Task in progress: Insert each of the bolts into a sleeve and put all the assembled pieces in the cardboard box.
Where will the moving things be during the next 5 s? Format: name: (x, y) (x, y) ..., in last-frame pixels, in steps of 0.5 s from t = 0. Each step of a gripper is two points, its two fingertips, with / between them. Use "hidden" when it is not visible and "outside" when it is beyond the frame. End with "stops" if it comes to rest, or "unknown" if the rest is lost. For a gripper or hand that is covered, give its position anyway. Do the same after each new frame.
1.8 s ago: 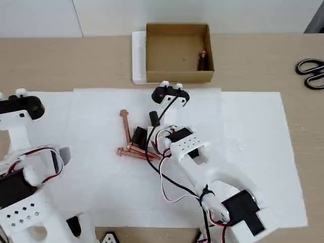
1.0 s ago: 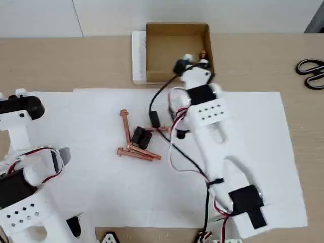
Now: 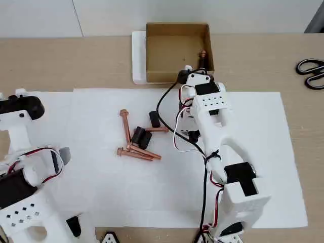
black sleeve: (193, 136) (200, 143) (202, 145) (200, 139) (197, 134) (195, 131) (197, 134) (197, 134) (197, 131) (207, 122) (208, 120)
left gripper: (55, 155)/(69, 148) (55, 155)/(69, 148) (55, 155)/(69, 148) (55, 155)/(69, 148) (55, 155)/(69, 148) (55, 155)/(69, 148) (55, 155)/(69, 148) (55, 155)/(69, 148) (54, 155)/(69, 148) (59, 149)/(74, 144) (87, 130)/(104, 129)
right gripper: (188, 135)/(199, 133) (185, 136)/(206, 135) (189, 138)/(208, 137) (187, 133)/(206, 132) (185, 128)/(204, 127) (185, 127)/(203, 127) (187, 131)/(203, 132) (191, 131)/(203, 132) (190, 128)/(202, 130) (201, 120)/(213, 120) (202, 119)/(214, 118)

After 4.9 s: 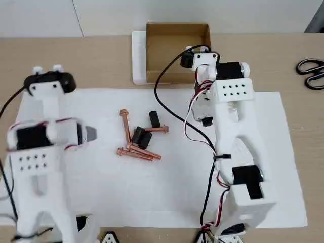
black sleeve: (207, 121) (210, 114) (212, 114) (214, 114) (215, 114) (215, 114) (215, 114) hidden hidden hidden (220, 128)
copper bolt: (126, 127) (126, 127) (126, 127) (126, 127) (126, 126) (126, 126) (125, 125) (115, 121) (105, 118) (97, 115) (95, 118)
left gripper: (79, 134)/(96, 133) (117, 115)/(135, 117) (117, 117)/(134, 118) (117, 118)/(133, 119) (118, 118)/(132, 119) (120, 118)/(131, 118) (121, 117)/(128, 117) (111, 114)/(117, 114) (101, 111)/(107, 110) (93, 108)/(99, 107) (91, 107)/(97, 106)
right gripper: (201, 120)/(213, 119) (204, 114)/(216, 112) (206, 114)/(218, 112) (208, 113)/(220, 112) (209, 113)/(221, 112) (209, 113)/(221, 112) (209, 114)/(221, 112) (213, 118)/(225, 115) (217, 121)/(229, 117) (219, 125)/(231, 120) (214, 129)/(227, 125)

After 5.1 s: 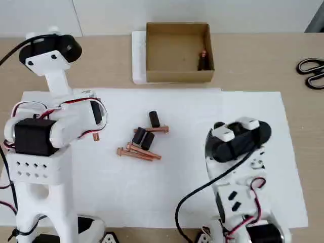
black sleeve: (220, 128) (204, 128) (187, 128) (167, 138) (161, 141) (159, 143) (158, 144) (158, 144) hidden hidden hidden
copper bolt: (95, 118) (96, 109) (97, 99) (128, 101) (142, 110) (145, 111) (150, 111) (153, 115) (154, 119) (153, 121) (153, 126)
left gripper: (91, 106)/(97, 105) (92, 103)/(100, 101) (93, 99)/(102, 97) (124, 102)/(134, 102) (138, 110)/(147, 111) (141, 111)/(150, 111) (145, 111)/(155, 111) (148, 115)/(158, 116) (149, 119)/(159, 120) (149, 122)/(159, 122) (149, 127)/(159, 128)
right gripper: (213, 130)/(226, 126) (197, 130)/(210, 126) (181, 130)/(194, 126) (161, 141)/(173, 136) (155, 145)/(167, 139) (153, 146)/(165, 140) stops

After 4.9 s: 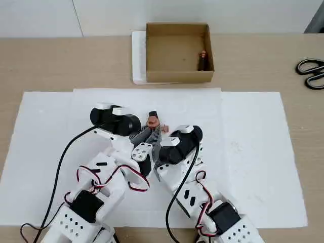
copper bolt: (153, 125) (153, 128) (154, 132) (156, 134) (158, 136) (186, 127) (202, 121) hidden (199, 27) hidden hidden
left gripper: (149, 126)/(158, 127) (149, 129)/(159, 131) (150, 132)/(160, 134) (149, 133)/(161, 136) (145, 129)/(164, 134) (79, 120)/(97, 119) (29, 126)/(43, 123) (13, 154)/(22, 152) (13, 170)/(21, 168) (19, 175)/(26, 173) (22, 179)/(30, 177)
right gripper: (153, 146)/(165, 141) (153, 146)/(165, 141) (153, 146)/(165, 141) (153, 146)/(165, 140) (154, 145)/(166, 139) (180, 132)/(192, 128) (199, 98)/(212, 95) (201, 48)/(213, 46) (192, 36)/(204, 35) (189, 48)/(202, 47) (187, 51)/(201, 50)

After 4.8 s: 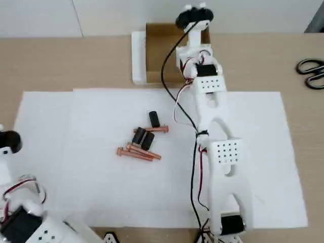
black sleeve: (154, 119) (154, 119) (154, 119) (154, 119) (154, 119) (154, 119) (154, 119) hidden hidden hidden (178, 113)
left gripper: (22, 178)/(29, 176) (23, 179)/(30, 177) (22, 179)/(30, 177) (27, 151)/(36, 149) (29, 150)/(39, 148) (31, 150)/(41, 147) stops
right gripper: (188, 55)/(200, 54) (185, 47)/(201, 46) (191, 43)/(210, 43) (195, 34)/(217, 33) (177, 66)/(196, 64) (158, 97)/(174, 94) (148, 113)/(164, 109) (147, 118)/(160, 114) (149, 117)/(160, 114) (156, 114)/(168, 112) (171, 112)/(184, 112)

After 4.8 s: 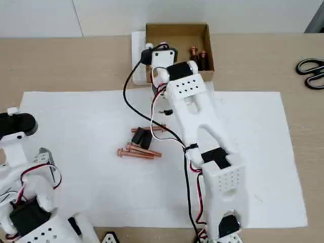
black sleeve: (168, 111) (187, 117) (188, 126) (188, 132) (186, 132) (185, 133) (191, 131) (200, 115) (205, 111) stops
left gripper: (32, 151)/(42, 148) (32, 151)/(42, 148) (32, 151)/(42, 148) (32, 151)/(42, 148) (32, 151)/(42, 148) (32, 151)/(42, 148) (32, 151)/(42, 148) (39, 140)/(49, 136) (78, 126)/(87, 124) (110, 132)/(119, 133) (121, 143)/(129, 147)
right gripper: (161, 112)/(174, 111) (180, 115)/(193, 116) (181, 126)/(194, 126) (178, 130)/(195, 131) (178, 131)/(193, 131) (178, 131)/(191, 131) (184, 129)/(197, 130) (194, 114)/(206, 113) (198, 111)/(211, 109) stops

